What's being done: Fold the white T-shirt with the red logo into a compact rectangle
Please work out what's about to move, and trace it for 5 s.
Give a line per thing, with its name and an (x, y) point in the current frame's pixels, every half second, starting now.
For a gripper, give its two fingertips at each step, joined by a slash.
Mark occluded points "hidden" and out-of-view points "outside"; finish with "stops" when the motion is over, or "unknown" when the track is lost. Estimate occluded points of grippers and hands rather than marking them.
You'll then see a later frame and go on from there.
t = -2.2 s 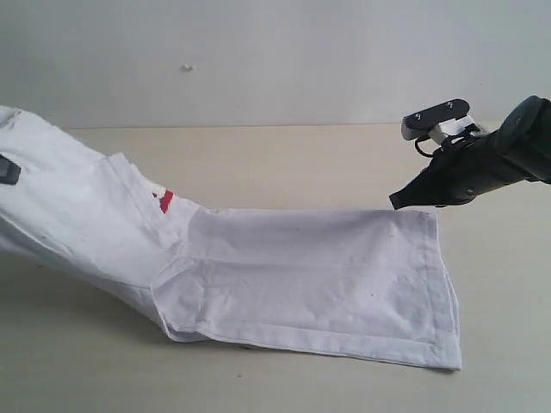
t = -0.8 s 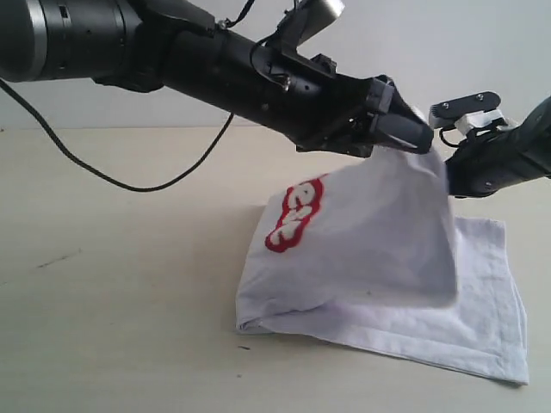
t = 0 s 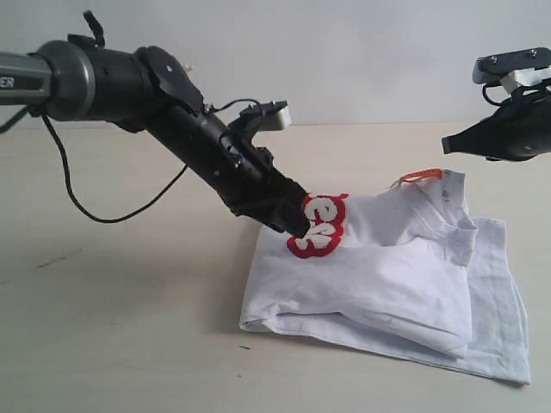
white T-shirt with red logo: (389, 275) (379, 275) (343, 275) (319, 272) (311, 272) (306, 272) (299, 273) (289, 274) (292, 272) (295, 270) (298, 266)
robot's left gripper: (289, 228)/(310, 234) (281, 266)/(302, 266) (245, 260)/(264, 256) (221, 282)/(238, 277) (199, 261)/(217, 257) (198, 249)/(216, 244) (196, 255)/(213, 250) (201, 251)/(219, 246) (212, 290)/(222, 289) (232, 363)/(243, 369) (231, 359)/(243, 367)
robot's right gripper: (473, 145)/(481, 144) (417, 147)/(423, 146) (370, 238)/(374, 237) (363, 253)/(368, 253) (369, 242)/(377, 239) (364, 232)/(401, 233) (339, 238)/(370, 243) (335, 247)/(336, 247) (322, 206)/(323, 207) (309, 164)/(310, 165) (307, 130)/(308, 131)

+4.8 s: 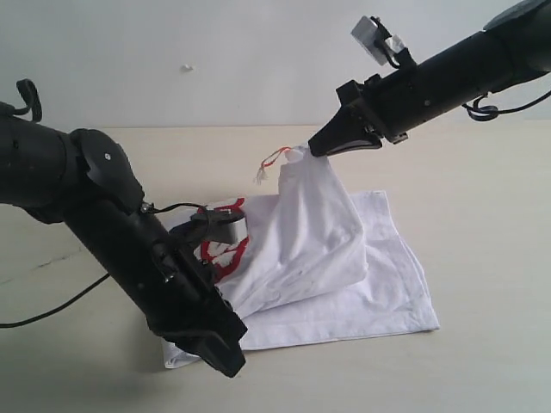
white T-shirt with red logo: (297, 268) (300, 262) (308, 256) (331, 247) (327, 265) (324, 273) (323, 278) (314, 281) (306, 281) stops
robot's left gripper: (234, 366)/(246, 373) (224, 350)/(236, 358) (222, 340)/(235, 347) (226, 341)/(239, 346) (231, 347)/(244, 353) (243, 292)/(255, 301) (250, 279)/(262, 287) (225, 333)/(235, 342) (207, 217)/(219, 226) (203, 251)/(214, 260) (180, 249)/(191, 257)
robot's right gripper: (307, 148)/(309, 149) (308, 120)/(309, 120) (345, 136)/(346, 136) (408, 139)/(410, 138) (438, 163)/(455, 160) (409, 154)/(417, 154) (372, 202)/(372, 202) (368, 222)/(368, 222) (340, 243)/(340, 243) (333, 290)/(334, 290) (345, 280)/(345, 280)

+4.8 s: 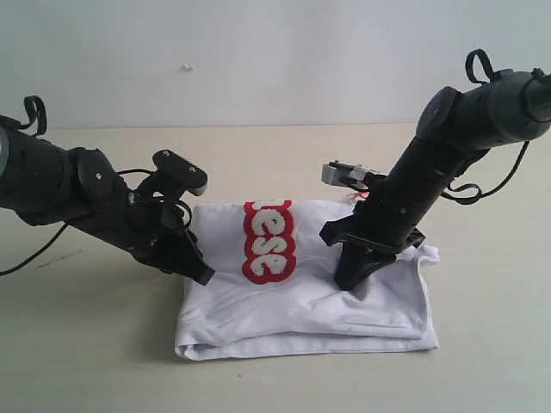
white T-shirt with red logo: (307, 281) (303, 279) (298, 277) (268, 269) stops
robot's left gripper: (190, 256)/(201, 264) (180, 215)/(191, 222) (220, 288)/(230, 298) (181, 274)/(191, 282) (188, 217)/(198, 222) (141, 129)/(142, 129) (62, 138)/(63, 138) (28, 196)/(28, 197) (35, 220)/(35, 220) outside outside
robot's right gripper: (340, 288)/(340, 288) (355, 211)/(356, 211) (352, 229)/(352, 229) (329, 214)/(329, 214) (371, 167)/(371, 167) (414, 146)/(414, 146) (465, 143)/(465, 143) (486, 160)/(486, 160) stops

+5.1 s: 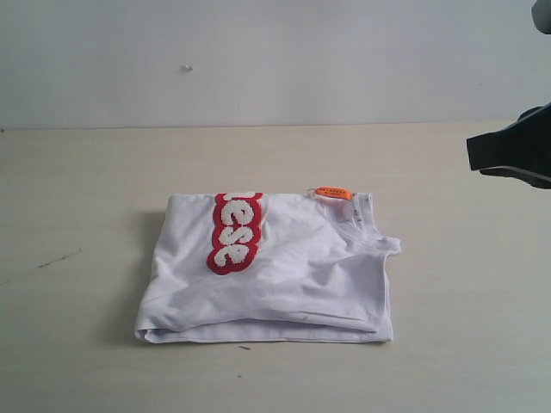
robot's right gripper: (482, 162)/(482, 162) (481, 162)/(482, 162) (481, 162)/(482, 162) (481, 162)/(482, 162) (481, 162)/(482, 162) (481, 162)/(482, 162) (481, 162)/(482, 162) (484, 159)/(485, 159) outside outside outside

